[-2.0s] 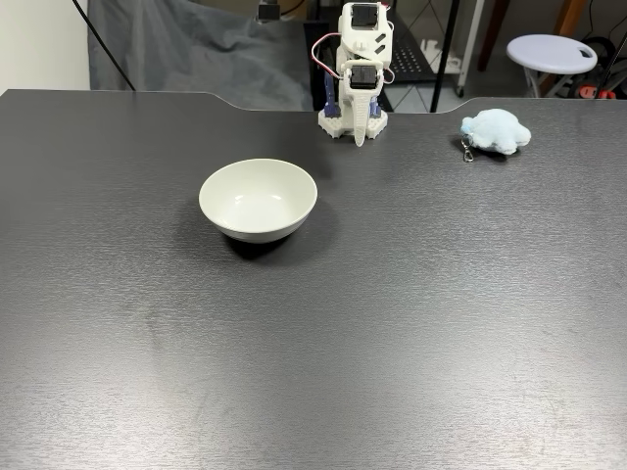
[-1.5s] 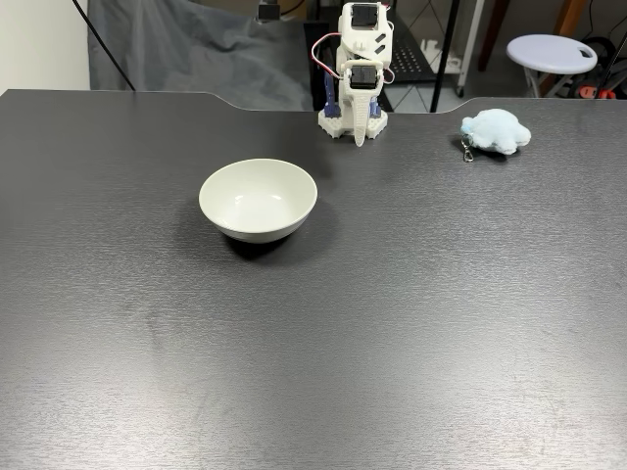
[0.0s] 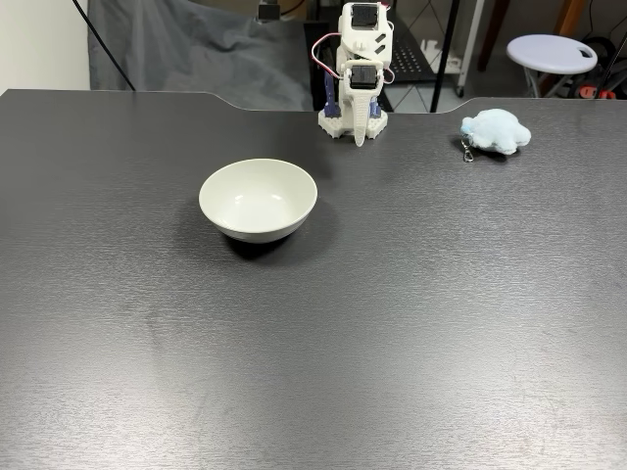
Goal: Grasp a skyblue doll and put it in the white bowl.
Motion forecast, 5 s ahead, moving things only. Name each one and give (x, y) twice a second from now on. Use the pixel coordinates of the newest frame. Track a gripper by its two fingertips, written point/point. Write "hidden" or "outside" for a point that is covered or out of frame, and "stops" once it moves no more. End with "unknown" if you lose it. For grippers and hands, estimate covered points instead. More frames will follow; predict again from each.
gripper: (359, 146)/(359, 146) (359, 146)/(359, 146) (362, 118)/(362, 118) (374, 8)/(374, 8) (482, 32)/(482, 32) (484, 60)/(484, 60) (475, 78)/(475, 78) (484, 93)/(484, 93) (512, 92)/(512, 92) (507, 110)/(507, 110) (506, 110)/(507, 110)

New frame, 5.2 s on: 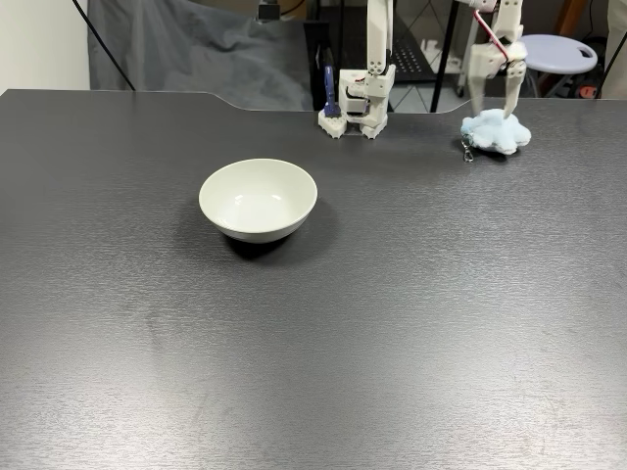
sky-blue plush doll with keychain: (496, 131) (498, 131) (498, 130) (495, 132) (489, 135) (490, 133) (476, 124) (458, 115) (469, 138) (460, 186) (375, 211)
gripper: (482, 119)/(503, 120) (455, 119)/(515, 129) (478, 110)/(543, 111) (467, 126)/(527, 135) (460, 143)/(515, 158) (458, 145)/(512, 160) (465, 152)/(471, 153) (462, 152)/(462, 152) (488, 155)/(489, 155) (466, 173)/(466, 173) (356, 179)/(356, 179)

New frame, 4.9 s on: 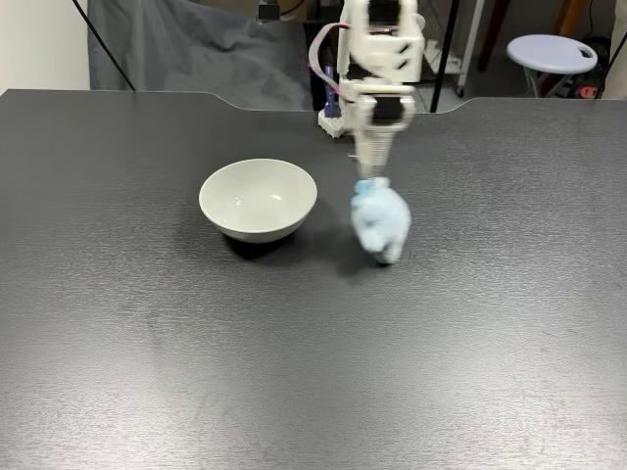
sky-blue plush doll with keychain: (380, 219) (357, 175) (307, 163) (287, 166) (270, 179) (263, 203) stops
gripper: (377, 180)/(377, 180) (348, 130)/(348, 130) (297, 115)/(297, 115) (268, 112)/(268, 112) (270, 124)/(264, 123) (284, 115)/(275, 108) outside (381, 22)/outside (377, 58)/(382, 29) (370, 103)/(371, 97) (365, 136)/(365, 136)

